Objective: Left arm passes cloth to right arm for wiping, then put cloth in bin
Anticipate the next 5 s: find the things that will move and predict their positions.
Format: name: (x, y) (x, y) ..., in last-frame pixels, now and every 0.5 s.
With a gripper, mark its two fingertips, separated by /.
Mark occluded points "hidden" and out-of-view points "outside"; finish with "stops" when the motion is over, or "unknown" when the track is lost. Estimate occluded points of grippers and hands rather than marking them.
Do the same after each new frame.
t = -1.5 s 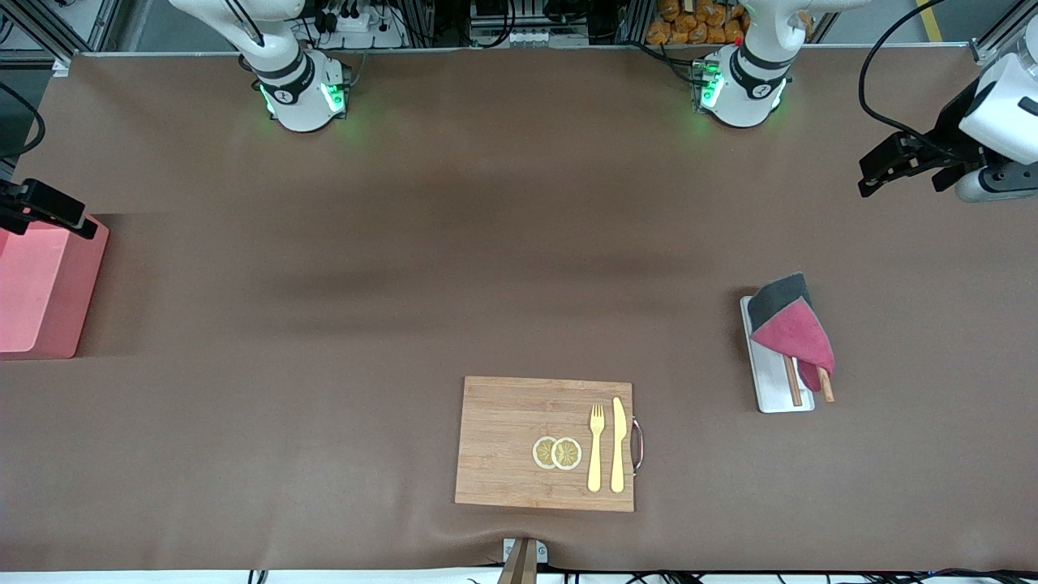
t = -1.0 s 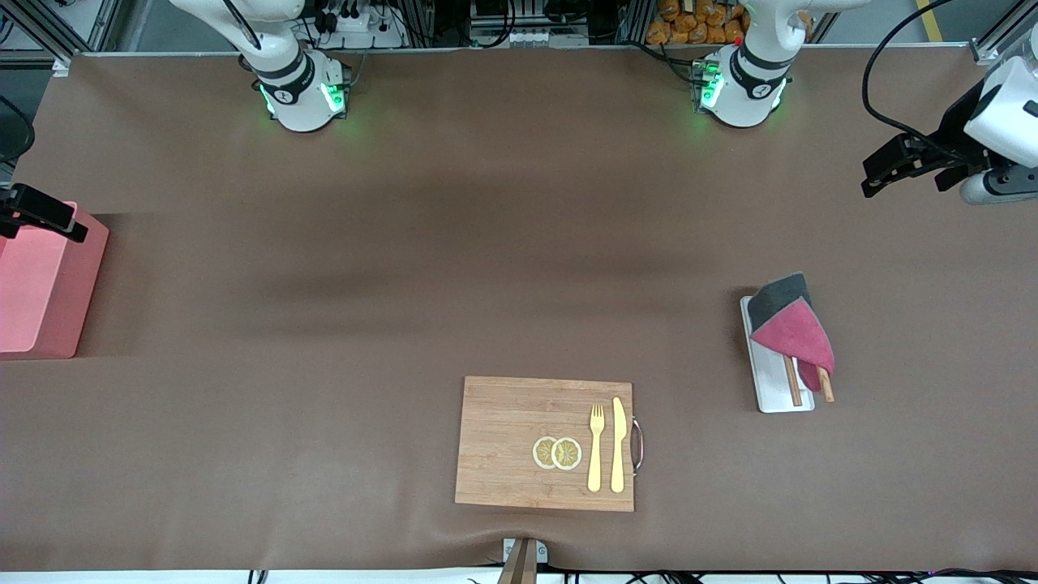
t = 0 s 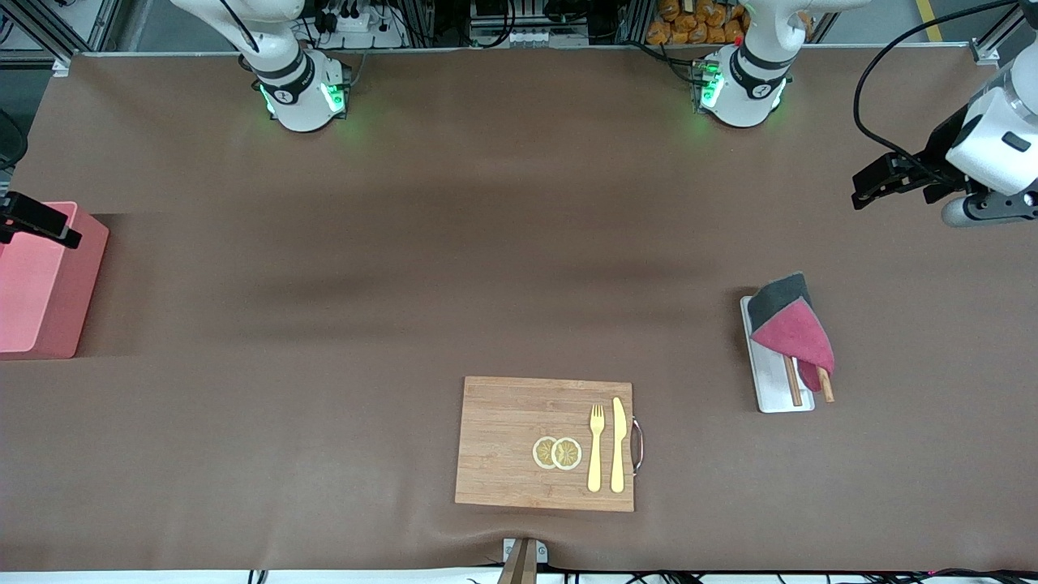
pink and grey cloth: (791, 328) (791, 328) (791, 328) (791, 328) (791, 328) (791, 328) (791, 327) (791, 326) (795, 328) (763, 330) (668, 315)
robot's left gripper: (857, 204)/(922, 198) (853, 213)/(918, 207) (837, 272)/(895, 264) (810, 322)/(860, 312) (791, 339)/(828, 329) (796, 339)/(824, 331) (804, 338)/(822, 333) (813, 338)/(819, 336) (815, 340)/(817, 339) (788, 330)/(789, 330) (684, 303)/(686, 302)
robot's right gripper: (15, 237)/(77, 242) (13, 237)/(76, 242) (20, 240)/(81, 245) (28, 240)/(87, 245) (25, 239)/(84, 245) (26, 240)/(85, 245) (26, 240)/(85, 245) (26, 240)/(85, 245) (26, 240)/(85, 245) (27, 239)/(86, 245) (83, 230)/(129, 249)

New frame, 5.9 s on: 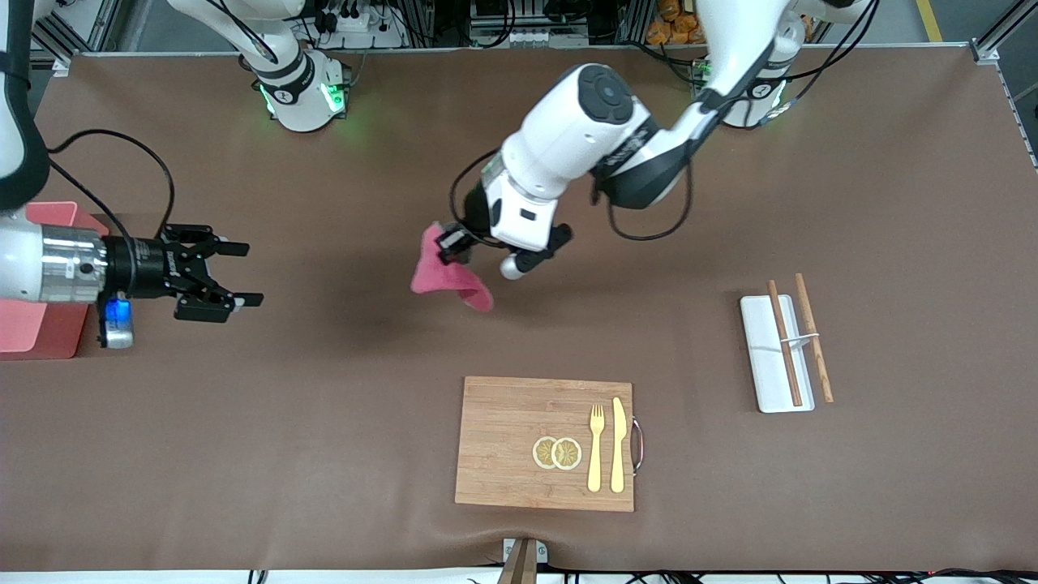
pink and grey cloth: (449, 273) (422, 271) (396, 270) (379, 273) (379, 283) (377, 296) (369, 336) (322, 363) (196, 371) (70, 379) (162, 379)
robot's left gripper: (445, 258)/(446, 258) (382, 256)/(383, 255) (370, 254)/(371, 253) (371, 256)/(372, 255) (372, 258)/(373, 257) (372, 271)/(383, 262) (457, 292)/(489, 259) (605, 287)/(648, 257) (712, 271)/(763, 246) (773, 264)/(830, 245) (829, 251)/(890, 239)
robot's right gripper: (249, 250)/(262, 296) (277, 264)/(290, 311) (326, 265)/(346, 309) (353, 258)/(373, 300) (371, 270)/(376, 281) (361, 300)/(362, 302) (361, 344)/(361, 345) (305, 372)/(305, 372) (163, 381)/(165, 381) (37, 395)/(39, 395) (144, 394)/(145, 394)

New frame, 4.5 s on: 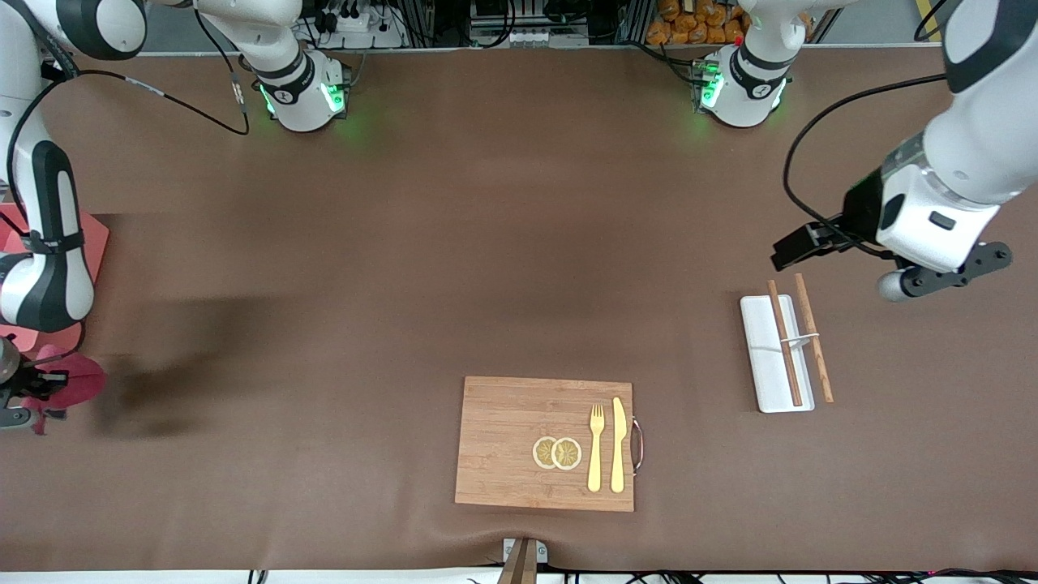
pink and grey cloth: (65, 380) (167, 379) (292, 371) (384, 355) hidden hidden hidden hidden (16, 323) (16, 323) hidden
robot's left gripper: (776, 264)/(833, 246) (832, 251)/(893, 238) (866, 229)/(928, 216) (865, 223)/(928, 213) (878, 218)/(945, 207) stops
robot's right gripper: (39, 395)/(40, 395) (148, 395)/(150, 395) (300, 386)/(301, 386) (360, 370)/(361, 370) (173, 379)/(174, 379) outside outside outside outside outside/(30, 354) (76, 364)/(127, 373)

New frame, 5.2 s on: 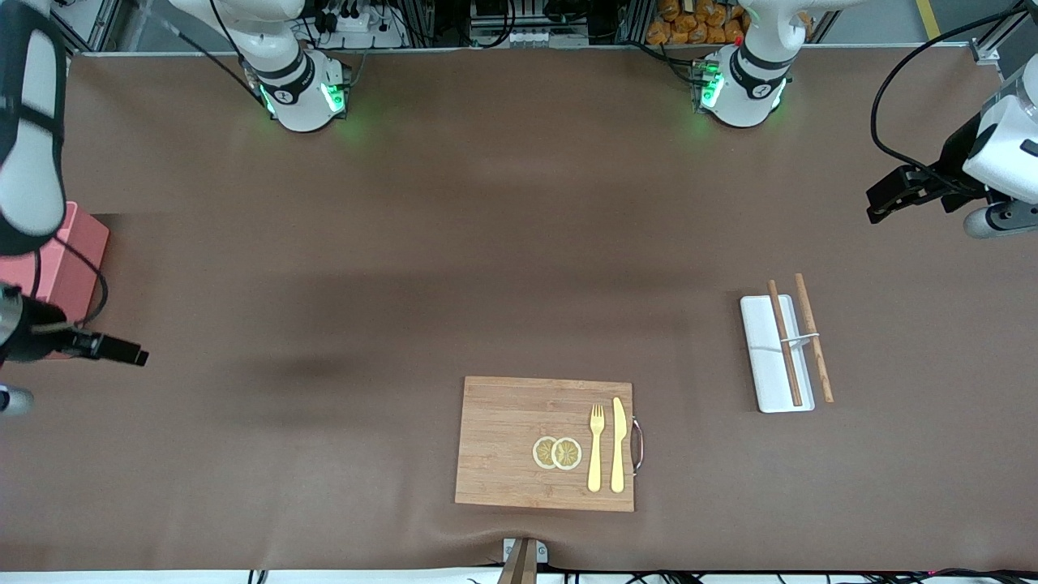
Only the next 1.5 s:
robot's right gripper: (87, 349)/(141, 359) (75, 283)/(133, 295) (84, 276)/(140, 287) (86, 254)/(143, 264)

